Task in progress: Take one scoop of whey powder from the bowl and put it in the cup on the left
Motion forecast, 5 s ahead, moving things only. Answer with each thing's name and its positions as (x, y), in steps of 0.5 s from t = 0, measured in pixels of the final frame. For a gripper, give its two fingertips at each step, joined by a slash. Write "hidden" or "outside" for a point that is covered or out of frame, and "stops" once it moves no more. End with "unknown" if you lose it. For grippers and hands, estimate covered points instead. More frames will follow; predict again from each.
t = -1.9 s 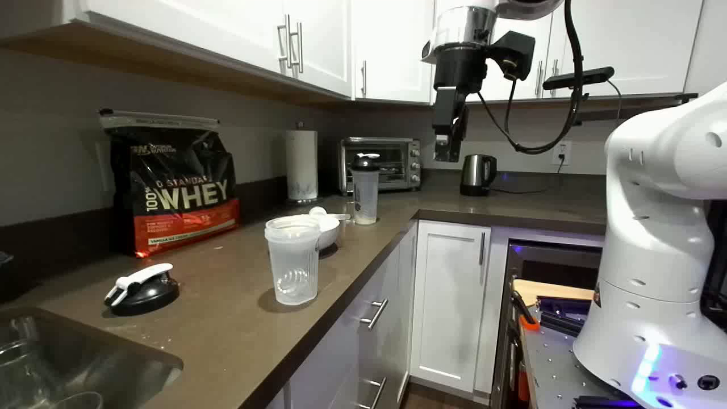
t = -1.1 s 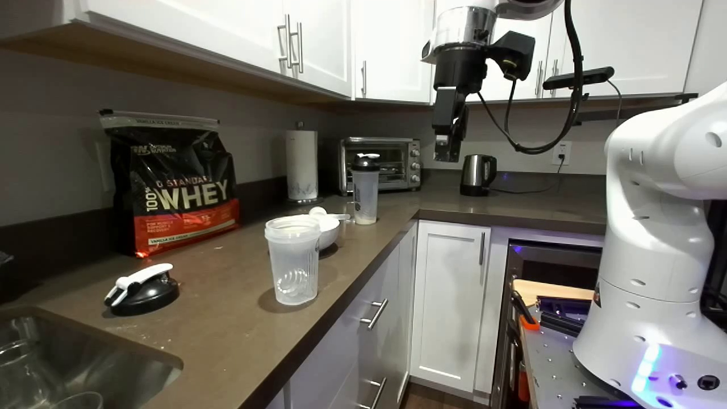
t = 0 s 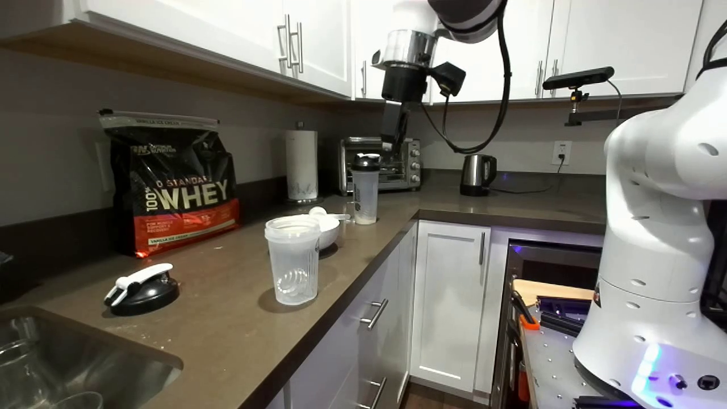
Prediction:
gripper: (393, 162)/(385, 165) (371, 170)/(367, 176) (352, 180)/(349, 189) (348, 184)/(344, 192) (349, 186)/(345, 195) (345, 197)/(341, 206) (342, 205)/(338, 214) (341, 214)/(340, 219) stops

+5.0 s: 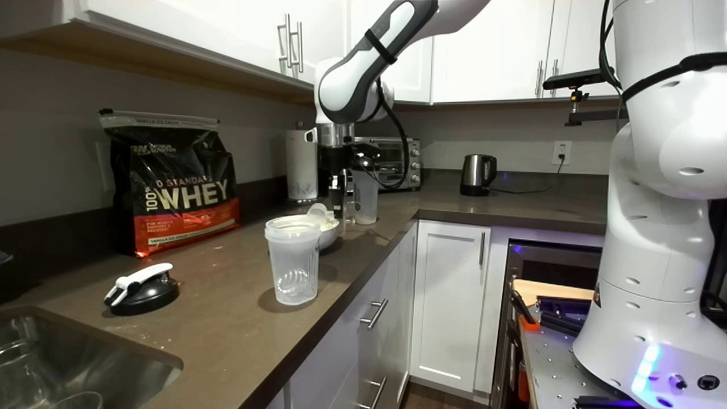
clear plastic scoop: (324, 214) (315, 201) (311, 200) (306, 201) (306, 204) (307, 205) (304, 207) stops
gripper: (339, 218)/(339, 219) (332, 204)/(332, 205) (324, 198)/(324, 199) (322, 202)/(322, 203) (322, 209)/(322, 209) stops

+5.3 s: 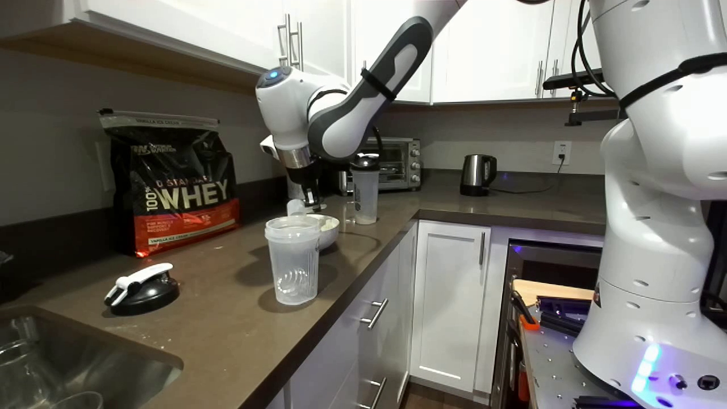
clear plastic scoop: (301, 209) (301, 210) (299, 214) (299, 215) (296, 217) (294, 218) (299, 218) (302, 219) stops

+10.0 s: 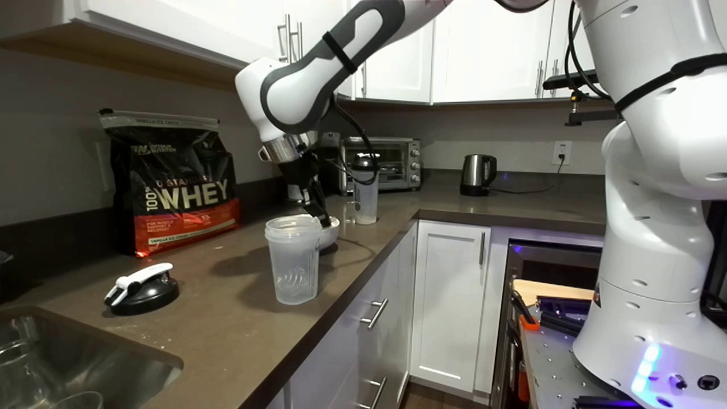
clear plastic scoop: (310, 228) (310, 229) (309, 229) (308, 226) (309, 225) (307, 221) (304, 213) (304, 208) (307, 199) (310, 189) (310, 182)
gripper: (328, 224)/(328, 225) (328, 227)/(328, 227) (327, 227)/(326, 228) (326, 222)/(326, 222) (328, 222)/(327, 223) (325, 221)/(325, 221) (323, 213)/(322, 213) (324, 208)/(323, 209) (329, 201)/(328, 201) (336, 190)/(336, 190) (333, 180)/(332, 180)

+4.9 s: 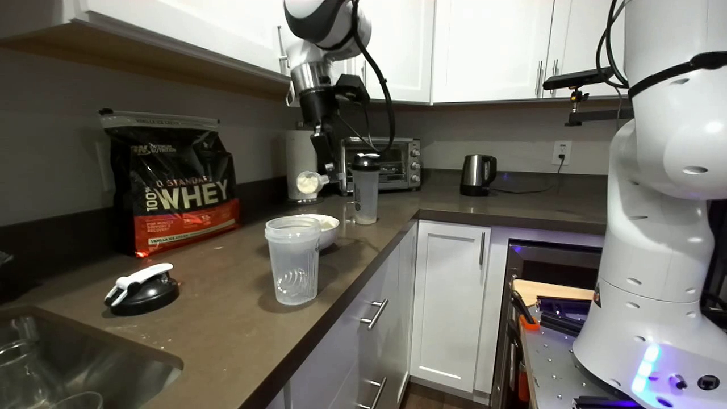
clear plastic scoop: (312, 182) (303, 181) (295, 181) (301, 186) (296, 192) stops
gripper: (336, 182)/(335, 182) (325, 180)/(325, 180) (320, 182)/(320, 182) (328, 186)/(328, 186) (324, 193)/(324, 193) (322, 194)/(321, 194) (320, 194)/(320, 195) (316, 197)/(316, 198) (314, 198)/(314, 199) (318, 196)/(318, 196) (321, 197)/(322, 198)

